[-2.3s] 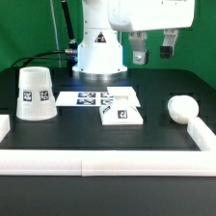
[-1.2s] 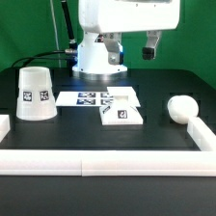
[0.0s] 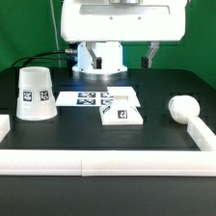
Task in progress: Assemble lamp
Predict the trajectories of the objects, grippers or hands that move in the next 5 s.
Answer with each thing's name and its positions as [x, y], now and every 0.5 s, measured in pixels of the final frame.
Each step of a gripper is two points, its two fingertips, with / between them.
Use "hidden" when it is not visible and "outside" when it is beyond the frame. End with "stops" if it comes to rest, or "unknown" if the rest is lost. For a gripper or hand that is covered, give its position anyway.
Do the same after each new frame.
white lamp base: [121, 108] [121, 108] [121, 108] [121, 108] [121, 108] [121, 108] [120, 108] [120, 108] [125, 114] [138, 125] [155, 133]
gripper: [101, 68]/[141, 67] [101, 71]/[141, 70] [107, 81]/[142, 80] [105, 83]/[140, 82] [105, 88]/[138, 87] [106, 96]/[138, 94] [106, 98]/[132, 96] [107, 97]/[131, 96] [112, 102]/[137, 100] [122, 113]/[150, 110] [139, 121]/[170, 119]

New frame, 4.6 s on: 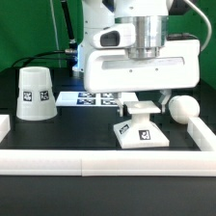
white lamp base: [141, 127] [158, 135] [174, 139] [179, 140] stops
gripper: [125, 114]/[153, 112] [143, 122]/[175, 120] [161, 125]/[193, 123] [165, 131]/[198, 128] [157, 120]/[198, 117] [152, 97]/[189, 94] [167, 91]/[202, 88] [166, 94]/[200, 91] [168, 98]/[201, 95] [171, 95]/[204, 92] [171, 96]/[203, 94]

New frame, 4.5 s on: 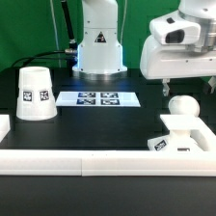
white lamp bulb: [184, 109] [184, 109] [184, 109] [184, 109] [184, 109] [183, 109] [181, 102] [179, 93] [174, 74] [174, 80] [171, 79]
gripper: [171, 95]/[204, 92] [171, 96]/[203, 94] [169, 98]/[201, 97] [167, 103]/[199, 102] [166, 111]/[198, 110] [168, 114]/[194, 113] [168, 114]/[194, 113] [162, 98]/[188, 94] [158, 80]/[185, 75] [159, 89]/[186, 83] [161, 87]/[189, 83]

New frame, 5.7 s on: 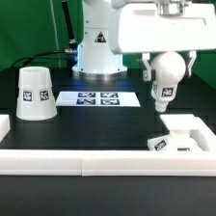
white lamp bulb: [167, 78] [172, 67] [175, 60] [179, 64] [183, 68] [188, 72] [186, 76] [188, 80] [188, 87] [187, 90] [185, 90]
gripper: [154, 79]/[181, 77] [158, 69]/[187, 67] [160, 63]/[189, 61] [162, 58]/[191, 57] [172, 68]/[202, 68] [173, 70]/[203, 70] [172, 73]/[203, 74] [174, 76]/[203, 76] [175, 84]/[204, 84] [174, 89]/[202, 89] [172, 87]/[203, 86]

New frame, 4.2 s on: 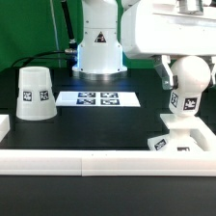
white lamp bulb: [188, 90] [186, 90] [184, 90] [181, 90] [181, 90] [183, 90] [183, 89] [183, 89] [184, 90] [186, 90] [187, 90]
gripper: [175, 87]/[204, 87] [174, 89]/[203, 89] [170, 84]/[203, 83] [168, 77]/[202, 77] [165, 80]/[199, 79] [170, 84]/[204, 78] [167, 87]/[201, 80] [171, 86]/[199, 81] [169, 86]/[202, 82] [168, 84]/[206, 84] [170, 82]/[206, 85]

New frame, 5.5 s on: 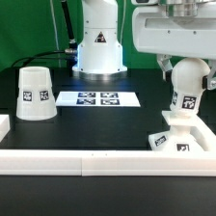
white lamp bulb: [188, 90] [185, 91] [185, 91] [185, 91] [185, 91] [185, 91] [184, 92] [184, 92] stops
gripper: [173, 82]/[205, 87] [170, 81]/[212, 85] [165, 85]/[211, 83] [170, 87]/[207, 81] [175, 89]/[200, 80] [179, 90]/[194, 80] [179, 89]/[193, 81] [171, 88]/[199, 82] [167, 86]/[202, 84] [164, 85]/[202, 87] [170, 84]/[202, 88]

